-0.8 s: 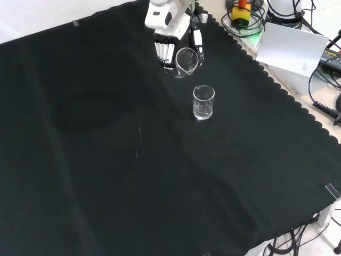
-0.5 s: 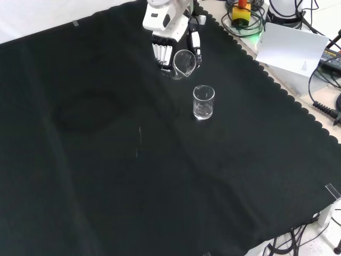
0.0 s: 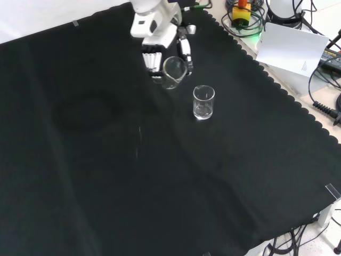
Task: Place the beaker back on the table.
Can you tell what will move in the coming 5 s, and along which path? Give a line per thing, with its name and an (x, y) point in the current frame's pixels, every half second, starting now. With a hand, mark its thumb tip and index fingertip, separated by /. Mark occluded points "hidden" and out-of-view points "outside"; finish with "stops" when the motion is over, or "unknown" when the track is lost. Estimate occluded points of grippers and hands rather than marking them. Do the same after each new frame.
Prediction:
clear glass beaker: (173, 72) (157, 80) (142, 87) (131, 96) (127, 104) (128, 109) (129, 111) (132, 111) (133, 109) stops
white and black robot hand: (189, 74)/(160, 81) (173, 82)/(144, 88) (157, 89)/(128, 95) (147, 98)/(118, 104) (142, 106)/(115, 112) (142, 111)/(115, 117) (144, 113)/(117, 120) (147, 113)/(120, 119) (149, 111)/(120, 117) (148, 109)/(118, 115) (148, 105)/(116, 110)

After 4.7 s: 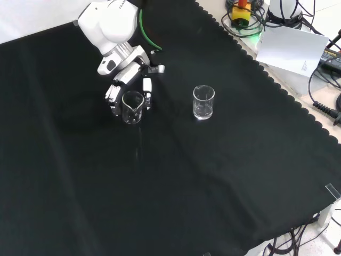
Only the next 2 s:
white and black robot hand: (148, 108)/(118, 114) (148, 102)/(114, 107) (148, 96)/(111, 101) (150, 87)/(109, 90) (157, 63)/(115, 63)

